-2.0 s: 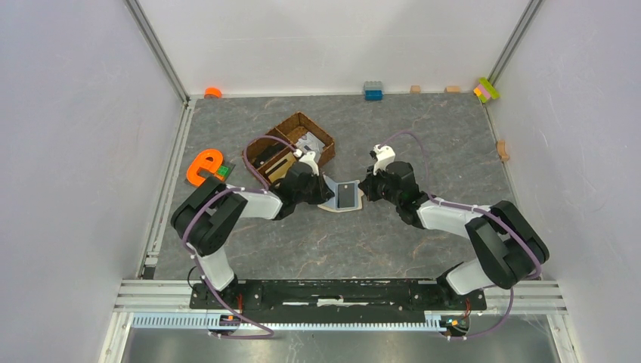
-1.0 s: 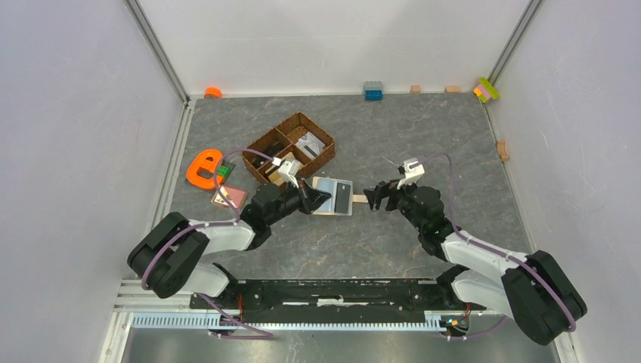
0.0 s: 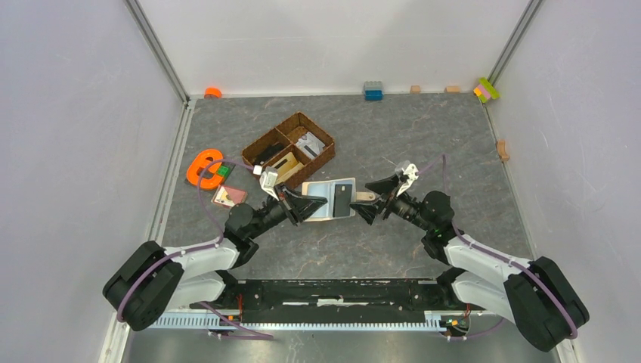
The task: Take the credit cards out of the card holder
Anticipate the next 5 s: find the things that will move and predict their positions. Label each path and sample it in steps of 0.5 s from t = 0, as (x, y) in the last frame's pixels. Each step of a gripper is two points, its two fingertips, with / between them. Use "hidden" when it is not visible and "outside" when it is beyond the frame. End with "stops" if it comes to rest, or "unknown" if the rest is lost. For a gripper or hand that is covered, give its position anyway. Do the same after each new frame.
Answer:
beige card holder: (330, 200) (333, 195) (339, 175) (343, 168) (342, 173) (343, 173) (345, 173) stops
dark credit card: (343, 200) (347, 196) (353, 175) (355, 168) (354, 175) (355, 175) (357, 175) (359, 176) stops
robot's left gripper: (326, 198)/(326, 198) (330, 192)/(330, 192) (338, 156)/(338, 156) (338, 167)/(338, 167) (335, 171)/(335, 171) (313, 167)/(325, 168) (320, 175)/(330, 181) (341, 186)/(346, 197) (347, 176)/(350, 178) stops
robot's right gripper: (350, 202)/(365, 185) (350, 208)/(357, 189) (344, 153)/(351, 143) (352, 175)/(359, 169) (353, 181)/(354, 180) (355, 182)/(356, 181) (359, 178)/(360, 177) (360, 180)/(361, 179) (362, 181)/(362, 181) (360, 184)/(361, 184) (357, 187)/(358, 187)

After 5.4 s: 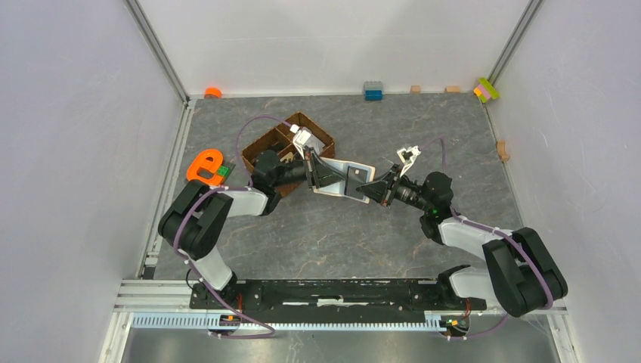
dark credit card: (356, 183) (354, 181) (352, 179) (353, 177) (354, 176) (355, 175) (355, 175) (354, 174) stops
robot's right gripper: (356, 187)/(357, 186) (355, 187)/(355, 186) (351, 182)/(352, 182) (350, 180)/(350, 180) (351, 176)/(351, 177) (352, 176)/(352, 176) (351, 176)/(351, 177) (350, 175)/(350, 175) stops

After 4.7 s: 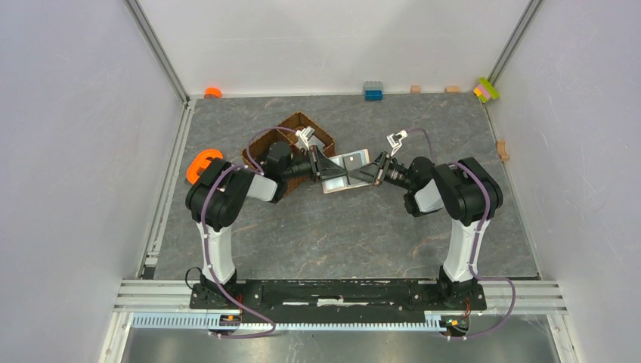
beige card holder: (346, 171) (345, 171) (343, 172) (338, 179) (335, 180) (338, 178) (341, 178) (344, 180) (347, 177) (351, 168) (356, 165)
dark credit card: (355, 169) (355, 169) (353, 170) (346, 175) (342, 175) (344, 174) (346, 174) (350, 176) (353, 174) (356, 165) (360, 161)
robot's left gripper: (346, 172)/(347, 171) (346, 171)/(347, 170) (347, 171)/(347, 171) (347, 175)/(347, 175) (333, 174)/(333, 174) (307, 173)/(322, 174) (305, 178)/(318, 180) (301, 193)/(314, 196) (308, 192)/(321, 194) (314, 180)/(327, 173) (314, 160)/(329, 146)
robot's right gripper: (348, 173)/(349, 173) (347, 173)/(349, 172) (344, 181)/(347, 180) (346, 181)/(347, 181) (349, 181)/(350, 181) (352, 179)/(352, 179) (354, 180)/(355, 179) (358, 187)/(359, 187) (360, 183)/(361, 183) (366, 171)/(367, 171) (367, 173)/(368, 173)

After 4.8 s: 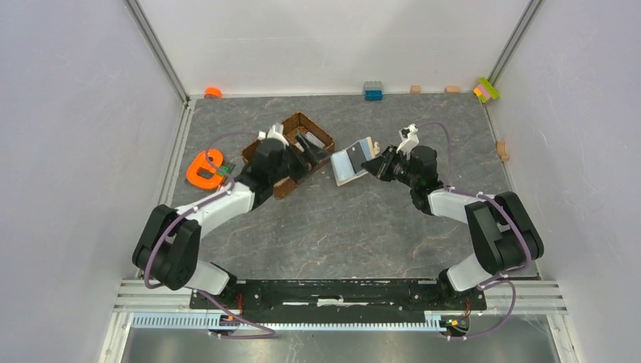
beige card holder: (354, 161) (360, 168) (359, 171) (353, 173) (347, 175) stops
dark credit card: (358, 158) (365, 165) (364, 168) (358, 170) (352, 172) (349, 174) (349, 176) (353, 180) (354, 180) (352, 177) (357, 175)
robot's left gripper: (314, 167)/(329, 154) (307, 192)/(324, 181) (319, 183)/(333, 177) (330, 185)/(343, 181) (331, 182)/(343, 180) (329, 177)/(329, 177) (330, 180)/(330, 180) (334, 182)/(334, 182) stops
robot's right gripper: (363, 164)/(365, 164) (371, 178)/(372, 178) (372, 176)/(373, 176) (367, 177)/(368, 177) (360, 180)/(361, 179) (357, 182)/(361, 180) (348, 186)/(361, 177) (359, 168)/(381, 160) (374, 176)/(398, 170) (367, 175)/(388, 166) (364, 179)/(378, 170)

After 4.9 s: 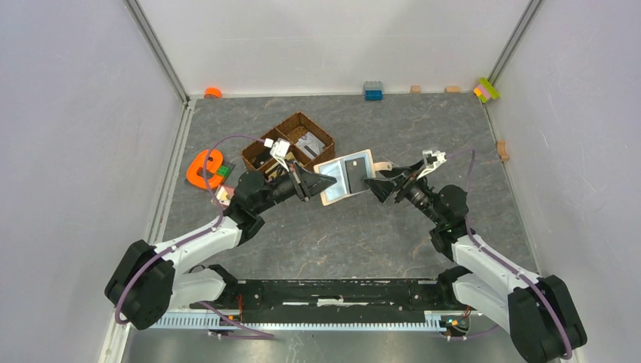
dark credit card: (357, 174) (357, 181) (356, 185) (355, 188) (354, 190) (355, 189) (357, 186) (358, 185) (359, 185) (358, 185) (354, 187)
robot's left gripper: (335, 179)/(335, 179) (338, 181)/(338, 181) (338, 183)/(338, 183) (335, 183)/(335, 183) (312, 177)/(325, 174) (332, 177)/(339, 179) (348, 190)/(352, 190) (350, 188)/(351, 188) (352, 188)/(353, 188) (350, 189)/(351, 189) (345, 190)/(347, 189)
robot's right gripper: (365, 178)/(380, 169) (366, 181)/(370, 174) (366, 181)/(368, 179) (364, 184)/(364, 184) (364, 187)/(364, 187) (367, 186)/(367, 186) (367, 184)/(367, 184) (368, 182)/(368, 182) (369, 182)/(369, 182) (368, 182)/(368, 182) (364, 185)/(364, 185)

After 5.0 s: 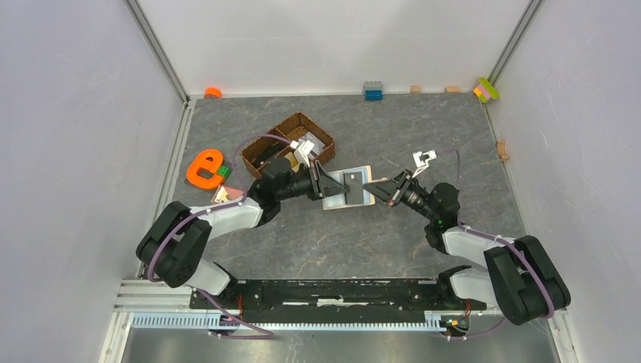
dark credit card: (354, 188) (354, 186) (354, 184) (356, 186) (356, 187) (358, 187) (360, 187) (363, 181) (369, 190) (368, 192) (364, 191)
robot's left gripper: (345, 189)/(347, 189) (346, 184)/(346, 184) (346, 182)/(346, 182) (347, 182)/(347, 182) (347, 182)/(348, 182) (350, 183)/(351, 183) (354, 182)/(356, 182) (357, 175)/(357, 175) (361, 184)/(361, 184) (358, 188)/(358, 188) (351, 185)/(351, 185)

